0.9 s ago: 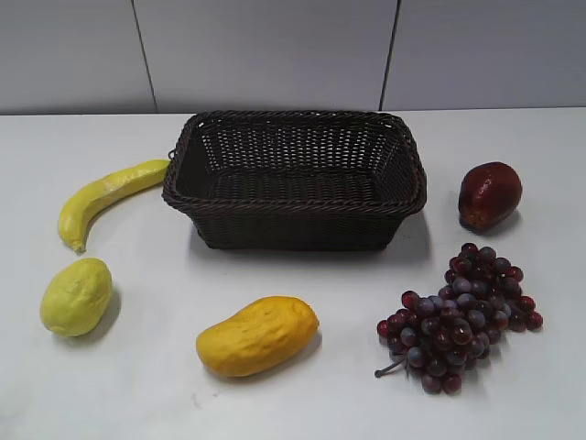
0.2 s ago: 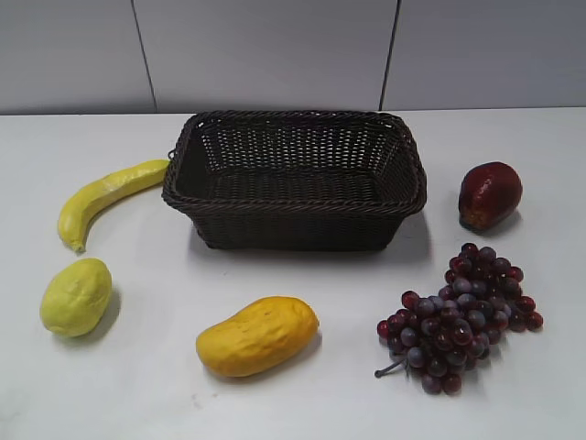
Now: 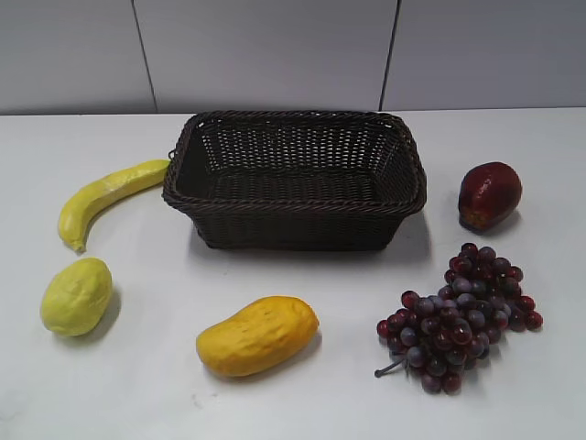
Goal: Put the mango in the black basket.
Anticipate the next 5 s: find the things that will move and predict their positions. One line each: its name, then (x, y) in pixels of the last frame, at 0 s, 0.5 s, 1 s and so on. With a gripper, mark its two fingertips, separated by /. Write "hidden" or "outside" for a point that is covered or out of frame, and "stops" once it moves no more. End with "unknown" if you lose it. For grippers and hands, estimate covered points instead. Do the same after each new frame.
orange-yellow mango: (257, 335) (257, 335) (257, 335) (257, 335) (257, 335) (257, 335) (253, 329) (274, 243) (313, 112) (294, 156) (306, 180)
robot's left gripper: outside outside (49, 198)/(95, 233) (175, 237)/(207, 286) (237, 271)/(263, 332) (251, 297)/(272, 357) (256, 309)/(274, 361) (271, 239)/(290, 284) (304, 100)/(331, 134) (292, 151)/(318, 180) (286, 125)/(318, 161)

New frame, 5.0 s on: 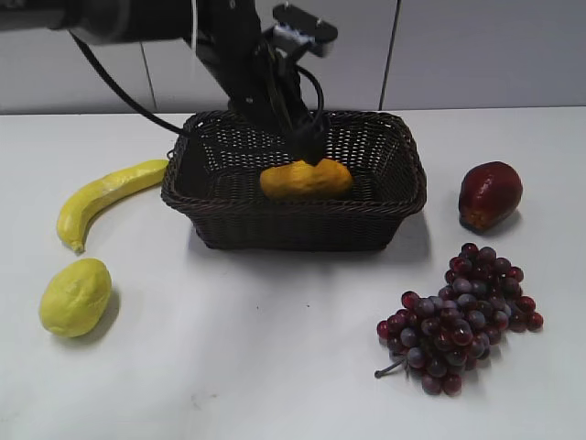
robot's left gripper: (286, 125)/(318, 161) outside/(169, 27) outside outside outside stops

